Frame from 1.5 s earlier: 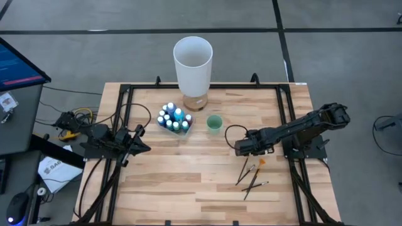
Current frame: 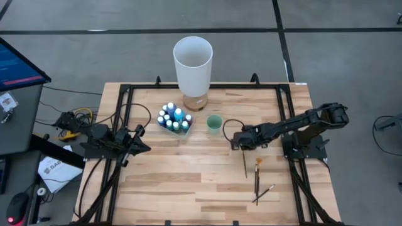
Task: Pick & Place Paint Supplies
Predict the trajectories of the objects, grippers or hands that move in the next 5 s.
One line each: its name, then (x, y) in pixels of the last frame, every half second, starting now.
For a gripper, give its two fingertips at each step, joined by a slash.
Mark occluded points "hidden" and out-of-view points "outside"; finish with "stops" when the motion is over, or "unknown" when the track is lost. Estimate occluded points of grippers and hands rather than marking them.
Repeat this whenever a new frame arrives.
thin dark paintbrush: (244, 162) (242, 149) (238, 135) (232, 126) (226, 123) (219, 120) stops
black paintbrush with silver ferrule: (264, 193) (270, 203) (275, 210) (278, 213) stops
robot's right gripper: (243, 147)/(243, 147) (239, 134)/(239, 134) (242, 121)/(242, 121) (232, 110)/(232, 110) (218, 104)/(218, 104) (217, 106)/(219, 104) (237, 133)/(244, 127) (257, 159)/(266, 156) (257, 161)/(266, 159) (256, 161)/(265, 160) (258, 161)/(260, 160)

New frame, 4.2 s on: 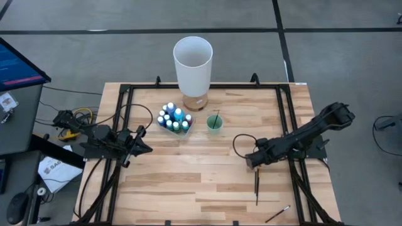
orange fan paintbrush: (258, 177) (258, 178) (254, 173) (251, 169) (249, 156) (246, 137) (230, 113) (226, 110) (226, 111) (217, 115) (212, 117)
black paintbrush with silver ferrule: (256, 179) (256, 179) (249, 174) (243, 170) stops
robot's right gripper: (257, 161)/(266, 159) (257, 162)/(262, 161) (258, 160)/(259, 160) (258, 154)/(258, 154) (259, 151)/(259, 151) (247, 125)/(247, 125) (234, 98)/(234, 98) (233, 97)/(233, 97) (233, 98)/(234, 98) (228, 106)/(233, 103) (250, 148)/(259, 146)

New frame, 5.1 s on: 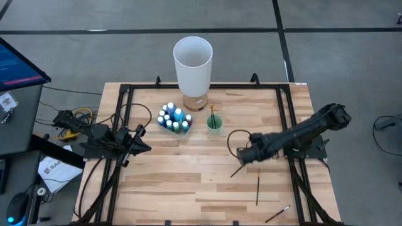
black paintbrush with silver ferrule: (241, 168) (241, 168) (241, 168) (241, 168) (237, 163) hidden hidden (226, 112) (219, 113) (217, 115) (217, 117)
robot's right gripper: (249, 154)/(258, 154) (247, 158)/(254, 159) (247, 156)/(253, 158) (247, 156)/(252, 158) (246, 153)/(246, 153) (239, 139)/(239, 139) (238, 122)/(238, 122) (230, 99)/(230, 99) (220, 102)/(220, 102) (215, 107)/(218, 105) (244, 151)/(254, 147)

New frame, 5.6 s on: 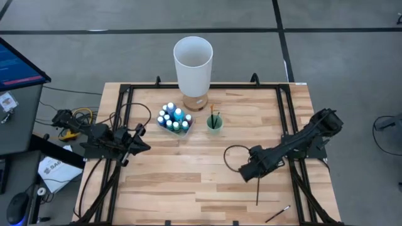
thin orange-tipped paintbrush: (258, 187) (258, 187) (259, 188) hidden (236, 133) (224, 120) (216, 117) (215, 117) (213, 118) (211, 120) (209, 122)
robot's right gripper: (257, 169)/(267, 166) (255, 171)/(265, 170) (257, 169)/(258, 169) (242, 145)/(242, 145) (231, 115)/(231, 115) (227, 104)/(227, 104) (214, 100)/(214, 100) (216, 103)/(216, 103) (216, 105)/(219, 103) (222, 118)/(231, 111) (248, 171)/(256, 168)

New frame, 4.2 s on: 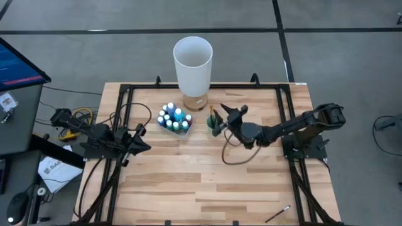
black paintbrush with silver ferrule: (278, 213) (278, 213) (278, 213) hidden hidden (276, 212) (269, 207) (262, 202) (254, 193) (241, 171) (228, 149)
robot's right gripper: (213, 110)/(220, 105) (229, 135)/(236, 129) (263, 190)/(272, 187) (281, 214)/(291, 212) (285, 215)/(290, 209) (287, 214)/(288, 204) (291, 213)/(291, 204) (288, 208)/(288, 207) (266, 200)/(266, 200) (248, 172)/(248, 172) (239, 153)/(239, 153)

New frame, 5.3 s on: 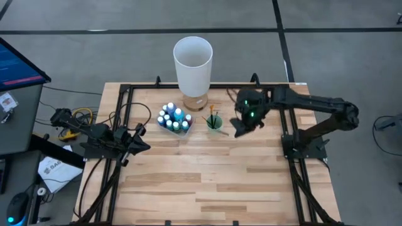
black paintbrush with silver ferrule: (225, 133) (224, 125) (221, 124) (219, 125) (218, 126) (216, 126) stops
robot's right gripper: (236, 138)/(236, 138) (237, 130)/(237, 130) (230, 123)/(230, 123) (234, 126)/(234, 126) (231, 125)/(233, 124) (226, 116)/(228, 116) (251, 97)/(252, 95) (267, 108)/(268, 106) (269, 116)/(270, 114) (255, 125)/(256, 123) (252, 132)/(252, 130)

